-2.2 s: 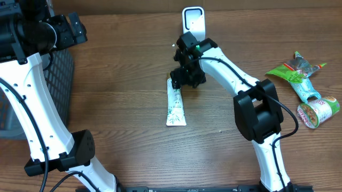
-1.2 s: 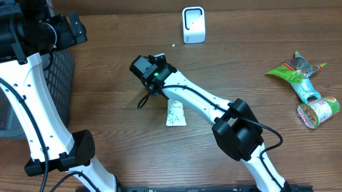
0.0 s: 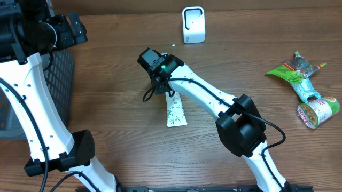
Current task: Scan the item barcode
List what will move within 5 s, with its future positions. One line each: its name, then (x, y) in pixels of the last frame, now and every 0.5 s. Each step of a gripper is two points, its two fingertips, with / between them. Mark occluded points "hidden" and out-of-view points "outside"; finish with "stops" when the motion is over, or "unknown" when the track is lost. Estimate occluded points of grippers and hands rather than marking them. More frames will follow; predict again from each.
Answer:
white tube with gold cap: (175, 102) (175, 102) (175, 102) (175, 103) (176, 106) (177, 109) stops
robot's right gripper: (166, 86)/(170, 84) (169, 85)/(173, 84) (173, 83)/(173, 83) (173, 88)/(173, 88) (176, 96)/(176, 96) (172, 102)/(184, 100) (167, 104)/(178, 100) (165, 102)/(176, 98) (161, 106)/(174, 100) (163, 104)/(175, 98) (165, 102)/(172, 98)

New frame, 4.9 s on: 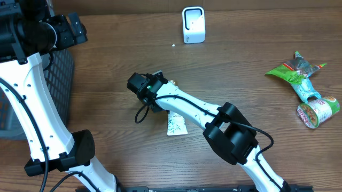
white tube with gold cap: (175, 110) (177, 108) (178, 105) (181, 103) (188, 100) (189, 101) (190, 101) (189, 101) (180, 88) (173, 77) (172, 74)
robot's right gripper: (166, 102)/(173, 99) (161, 104)/(175, 97) (163, 101)/(178, 94) (170, 97)/(187, 89) (178, 91)/(194, 87) (182, 88)/(196, 85) (194, 82)/(213, 73) (186, 119)/(202, 112) (166, 101)/(182, 95) (161, 71)/(180, 61) (183, 80)/(192, 61)

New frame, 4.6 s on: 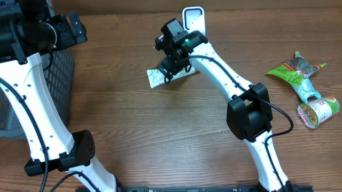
white tube with gold cap: (172, 74) (171, 74) (171, 74) (170, 74) (170, 74) (169, 74) (169, 75) (169, 78) (169, 79) (169, 82) (166, 92)
robot's right gripper: (165, 74)/(181, 58) (190, 79)/(198, 63) (190, 94)/(200, 81) (191, 73)/(202, 53) (181, 68)/(188, 45) (183, 79)/(188, 58) (186, 93)/(194, 75) (181, 96)/(190, 78) (174, 91)/(182, 74) (180, 94)/(185, 85) (174, 99)/(178, 94)

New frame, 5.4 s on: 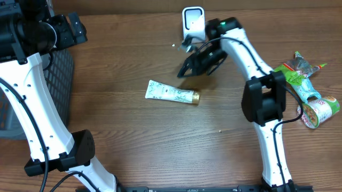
white tube with gold cap: (171, 93) (171, 93) (171, 93) (173, 90) (186, 88) (192, 86) (191, 86) (191, 87) (185, 92) (182, 90) (188, 85)
robot's right gripper: (179, 75)/(181, 75) (179, 77)/(184, 77) (159, 101)/(165, 92) (168, 98)/(176, 83) (186, 86)/(195, 76) (184, 77)/(195, 66) (183, 86)/(193, 76) (188, 84)/(193, 79) (184, 89)/(187, 87) (179, 82)/(181, 82) (191, 81)/(201, 80)

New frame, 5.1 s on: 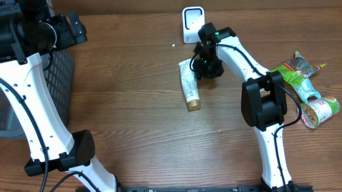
white tube with gold cap: (190, 84) (190, 84) (190, 84) (190, 84) (190, 84) (189, 84) (192, 86) (199, 91) (200, 92) stops
robot's right gripper: (196, 80)/(208, 78) (191, 73)/(196, 72) (183, 79)/(183, 79) (185, 79)/(185, 79) (189, 80)/(196, 79) (184, 68)/(198, 62) (195, 63)/(196, 63) (218, 65)/(228, 65) (212, 56)/(225, 50) (207, 68)/(216, 62) (205, 76)/(205, 75)

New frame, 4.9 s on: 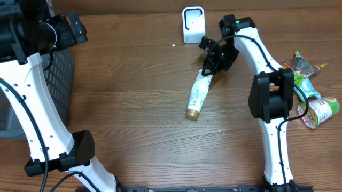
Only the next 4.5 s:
white tube with gold cap: (199, 94) (200, 98) (203, 95) (203, 95) (203, 95) (203, 97) (203, 95) (205, 88) stops
robot's right gripper: (204, 75)/(207, 73) (209, 72)/(209, 72) (222, 60)/(229, 65) (200, 73)/(219, 80) (196, 84)/(215, 89) (203, 86)/(203, 86) (202, 83)/(202, 83) (197, 73)/(211, 72) (198, 80)/(210, 78) (201, 82)/(201, 81)

